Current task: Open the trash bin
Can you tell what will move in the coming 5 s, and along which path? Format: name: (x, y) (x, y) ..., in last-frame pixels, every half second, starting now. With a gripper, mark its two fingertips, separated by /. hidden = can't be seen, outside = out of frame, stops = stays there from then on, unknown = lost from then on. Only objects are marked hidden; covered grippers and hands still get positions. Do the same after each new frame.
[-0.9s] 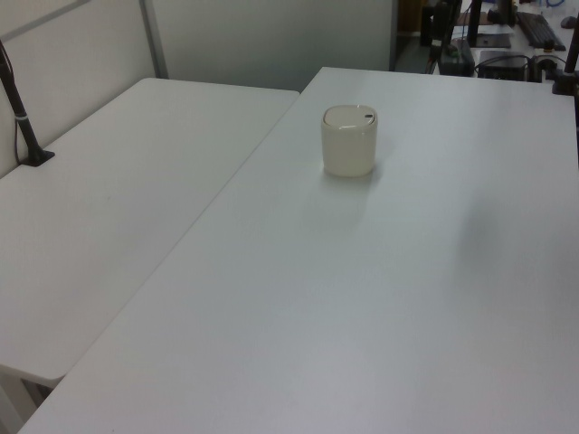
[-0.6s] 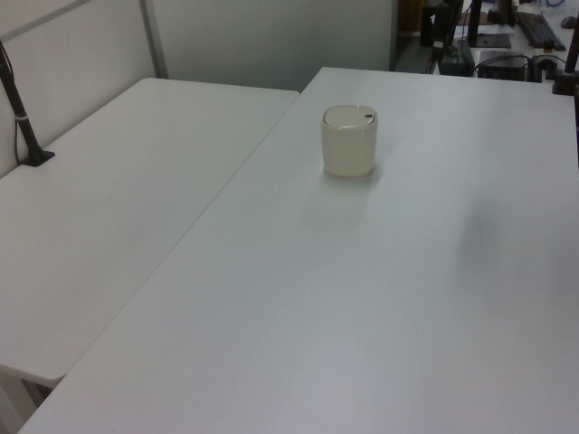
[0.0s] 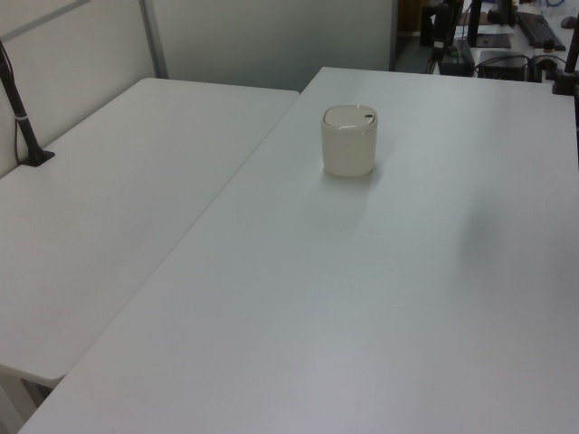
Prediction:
gripper: (446, 45)/(437, 59) (446, 46)/(437, 59) (425, 53)/(414, 67) (391, 64)/(378, 74) (362, 81)/(359, 83) (359, 98)/(357, 101) (363, 111)/(362, 115) (364, 109)/(362, 112) (368, 82)/(366, 84) (391, 69)/(387, 71) (428, 57)/(406, 65)

